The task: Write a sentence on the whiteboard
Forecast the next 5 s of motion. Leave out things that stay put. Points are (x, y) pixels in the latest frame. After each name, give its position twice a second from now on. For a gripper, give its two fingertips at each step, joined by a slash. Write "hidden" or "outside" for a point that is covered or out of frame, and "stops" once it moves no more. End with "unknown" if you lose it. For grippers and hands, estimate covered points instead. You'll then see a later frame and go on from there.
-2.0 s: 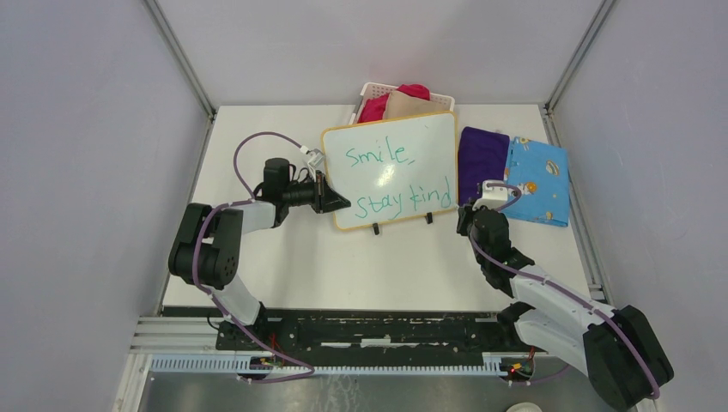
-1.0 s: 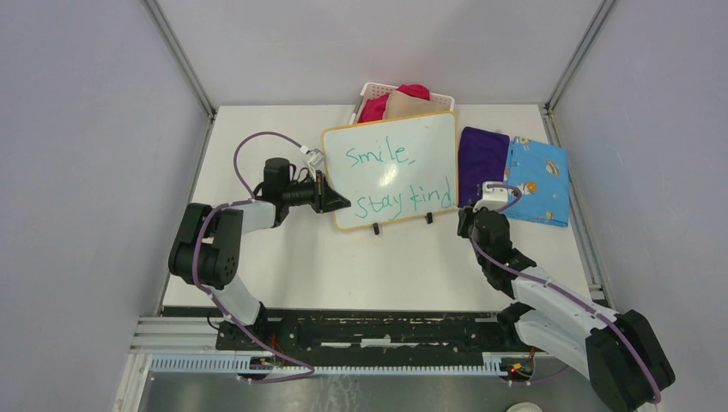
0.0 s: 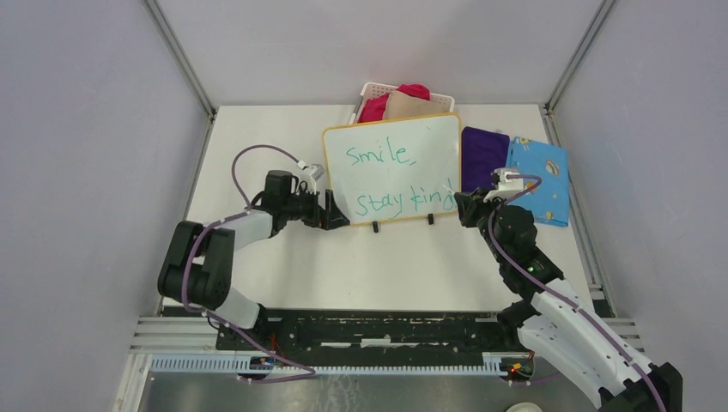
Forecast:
white marker pen: (460, 195) (448, 193) (447, 204) (446, 213) stops
robot's left gripper: (331, 217)/(349, 222) (261, 197)/(292, 189) (258, 209)/(287, 196) (260, 215)/(287, 202) (252, 212)/(278, 197) (259, 208)/(283, 195) (255, 211)/(276, 200) (257, 204)/(273, 197) (262, 202)/(275, 197) stops
robot's right gripper: (457, 193)/(460, 193) (447, 192)/(449, 191) (445, 203)/(448, 202) (445, 215)/(447, 214) stops

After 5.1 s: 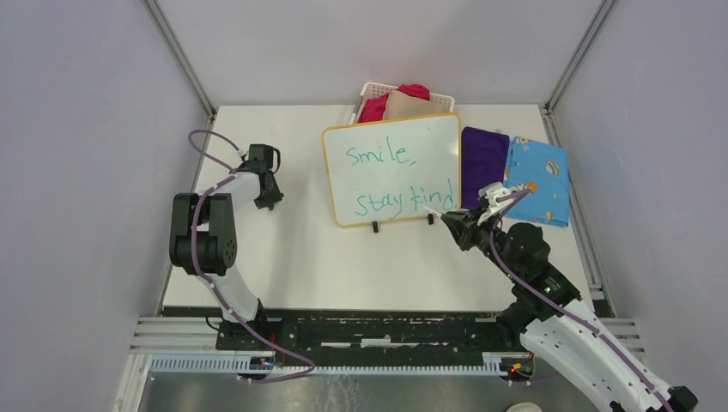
white marker pen: (442, 215) (442, 215) (440, 207) (399, 191) (364, 206) (348, 204) (336, 204) (331, 203) stops
green marker cap: (271, 206) (270, 207) hidden (277, 158) (295, 146) (300, 151) (304, 154) stops
robot's left gripper: (266, 206)/(273, 203) (267, 206)/(267, 206) (257, 188)/(257, 188) (275, 152)/(275, 152) (298, 144)/(298, 144) (303, 147)/(303, 147) (304, 151)/(304, 151) stops
robot's right gripper: (443, 215)/(445, 213) (442, 215)/(445, 214) (440, 207)/(443, 206) (389, 190)/(391, 187) (366, 210)/(369, 207) (352, 212)/(356, 209) (335, 208)/(339, 206) (330, 207)/(334, 204) stops

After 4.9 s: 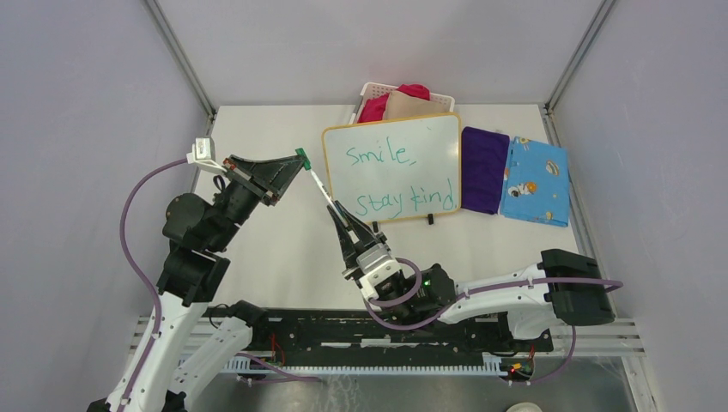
white marker pen: (329, 200) (328, 200) (328, 200) (328, 200) (328, 199) (325, 196) (324, 196) (324, 196) (318, 188) (309, 181) (296, 174)
green marker cap: (304, 159) (303, 159) (301, 160) (301, 159) (301, 158) (299, 155) (300, 156) (302, 157) (298, 148) (289, 140) (277, 134)
robot's left gripper: (304, 156)/(304, 156) (304, 156)/(304, 156) (303, 156)/(303, 156) (303, 156)/(303, 156) (303, 156)/(303, 156) (302, 152)/(302, 152) (301, 152)/(301, 152) (304, 155)/(304, 155) (302, 149)/(302, 149) (295, 142)/(295, 142) (280, 138)/(280, 138)
robot's right gripper: (330, 204)/(333, 201) (328, 204)/(332, 201) (328, 204)/(332, 201) (329, 204)/(332, 201) (328, 202)/(332, 200) (326, 198)/(329, 196) (324, 198)/(328, 195) (323, 195)/(327, 192) (315, 184)/(319, 182) (308, 177)/(312, 175) (290, 172)/(294, 169)

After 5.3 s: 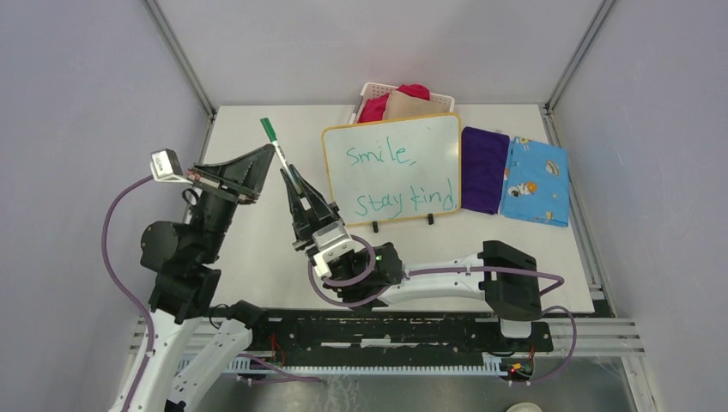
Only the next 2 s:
white marker pen: (288, 170) (343, 186) (386, 225) (396, 253) (393, 266)
green marker cap: (268, 130) (321, 155) (367, 207) (379, 244) (376, 256)
robot's left gripper: (276, 146)/(276, 146) (271, 180)/(275, 174) (249, 199)/(275, 188) (253, 204)/(284, 197) (255, 208)/(288, 203)
robot's right gripper: (284, 166)/(288, 164) (352, 183)/(355, 180) (385, 230)/(387, 228) (395, 250)/(397, 249) (398, 259)/(405, 256)

